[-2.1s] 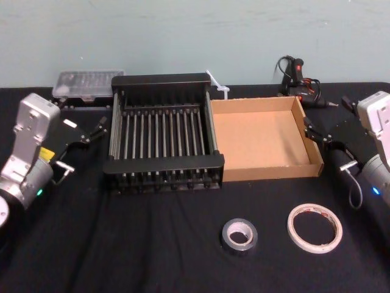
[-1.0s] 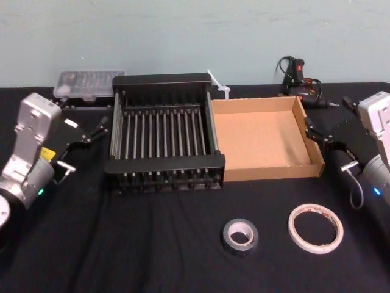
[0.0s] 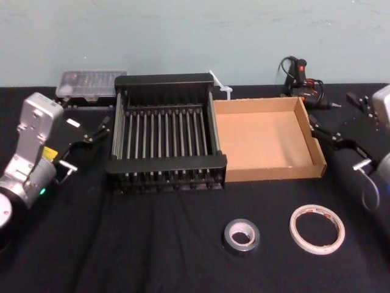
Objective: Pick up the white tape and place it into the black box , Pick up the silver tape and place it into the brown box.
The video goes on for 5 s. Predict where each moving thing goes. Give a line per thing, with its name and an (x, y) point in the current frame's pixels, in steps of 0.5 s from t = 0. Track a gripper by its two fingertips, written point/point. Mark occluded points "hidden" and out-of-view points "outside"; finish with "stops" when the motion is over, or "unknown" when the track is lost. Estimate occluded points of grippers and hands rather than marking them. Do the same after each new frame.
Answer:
robot's right gripper: (314, 117)/(350, 98) (327, 140)/(362, 119) (328, 176)/(360, 156) (321, 198)/(351, 178) (319, 208)/(348, 187) (318, 213)/(346, 193) (317, 215)/(345, 196) (315, 216)/(342, 197) (314, 218)/(341, 198) stops

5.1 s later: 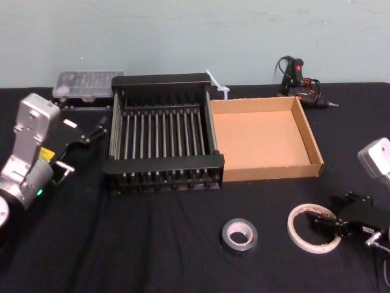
white tape roll: (314, 228) (314, 227) (313, 225) (311, 216) (309, 195) (307, 175) (276, 154) (246, 133) (218, 121) (196, 118) (191, 117)
robot's right gripper: (316, 215)/(339, 199) (323, 211)/(333, 204) (328, 209)/(331, 207) (328, 206)/(331, 204) (327, 185)/(331, 183) (321, 160)/(324, 159) (291, 134)/(295, 132) (259, 115)/(262, 113) (231, 104)/(234, 101) (208, 101)/(211, 98) (203, 99)/(206, 96)

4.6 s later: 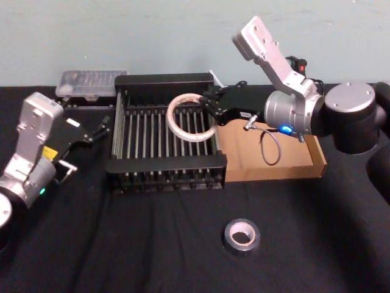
white tape roll: (192, 118) (191, 117) (183, 139) (183, 140) stops
robot's right gripper: (205, 100)/(207, 97) (203, 99)/(206, 96) (198, 103)/(209, 93) (193, 108)/(214, 88) (199, 108)/(224, 84) (225, 119)/(250, 93) (245, 160)/(266, 132) (243, 205)/(262, 176) (241, 220)/(259, 191) (242, 227)/(259, 198) (240, 230)/(257, 201)

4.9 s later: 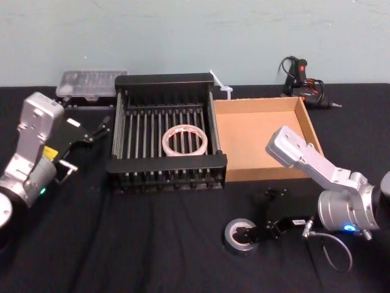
silver tape roll: (242, 237) (242, 237) (242, 237) (242, 237) (244, 234) (245, 232) (253, 198) (263, 157) (270, 138) (271, 145) (272, 150)
robot's right gripper: (240, 229)/(258, 200) (239, 233)/(257, 204) (239, 233)/(257, 204) (241, 229)/(254, 208) (246, 221)/(251, 214) (248, 220)/(251, 215) (255, 190)/(259, 186) (274, 145)/(278, 142) (282, 126)/(287, 124) (281, 127)/(286, 124) (273, 131)/(291, 121)

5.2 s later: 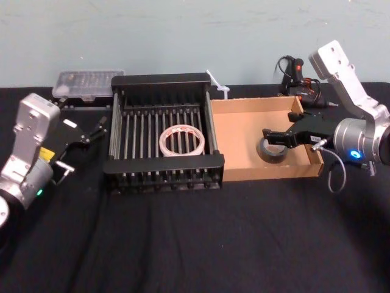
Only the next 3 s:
robot's right gripper: (270, 133)/(293, 120) (272, 128)/(302, 112) (291, 107)/(326, 89) (298, 120)/(334, 103) stops

